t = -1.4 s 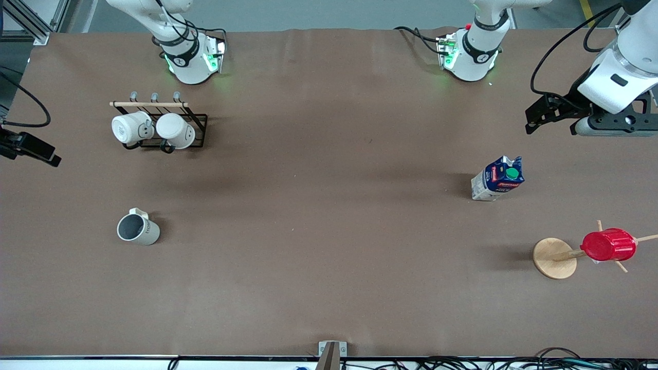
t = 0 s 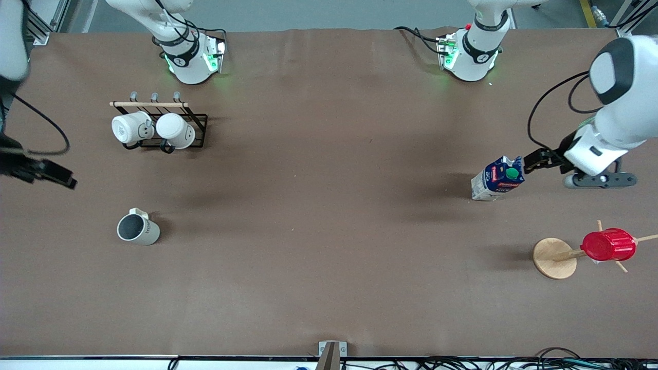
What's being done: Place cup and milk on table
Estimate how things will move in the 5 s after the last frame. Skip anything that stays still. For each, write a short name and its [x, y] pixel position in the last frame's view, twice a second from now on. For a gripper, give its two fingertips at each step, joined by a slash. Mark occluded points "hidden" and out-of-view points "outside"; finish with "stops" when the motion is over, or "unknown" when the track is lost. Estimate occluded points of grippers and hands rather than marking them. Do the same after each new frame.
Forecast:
grey mug: [138, 227] [138, 227] [138, 227] [138, 227] [143, 228] [186, 227] [251, 214] [295, 204] [309, 201] stops
blue milk carton: [497, 179] [497, 179] [497, 179] [497, 179] [495, 180] [481, 190] [432, 199] [382, 195] [358, 191] [352, 194] [347, 196]
robot's left gripper: [526, 171]/[560, 171] [503, 175]/[533, 175] [498, 174]/[527, 174] [498, 172]/[523, 172] [500, 172]/[514, 173] [490, 181]/[505, 183] [441, 194]/[457, 196] [381, 185]/[396, 186] [351, 182]/[365, 182] [350, 190]/[364, 190] [342, 188]/[356, 189]
robot's right gripper: [37, 181]/[74, 186] [81, 228]/[114, 227] [92, 240]/[123, 234] [110, 239]/[129, 235] [124, 235]/[125, 235] [165, 233]/[167, 233] [242, 215]/[244, 215] [283, 205]/[284, 205] [296, 200]/[303, 200] [278, 201]/[305, 205] [206, 203]/[239, 212]

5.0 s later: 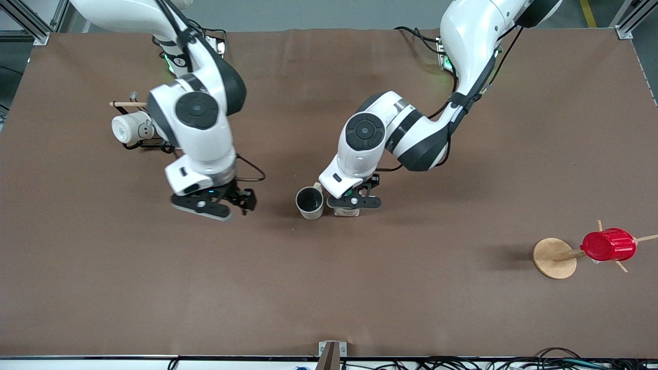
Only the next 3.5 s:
robot's left gripper: [342, 188]/[356, 189] [335, 191]/[358, 193] [348, 185]/[382, 186] [397, 174]/[434, 176] [452, 159]/[491, 163] [478, 160]/[518, 164] [506, 147]/[547, 150] [518, 138]/[559, 141]
robot's right gripper: [212, 203]/[245, 212] [107, 197]/[144, 207] outside/[40, 150] outside/[36, 140] stops

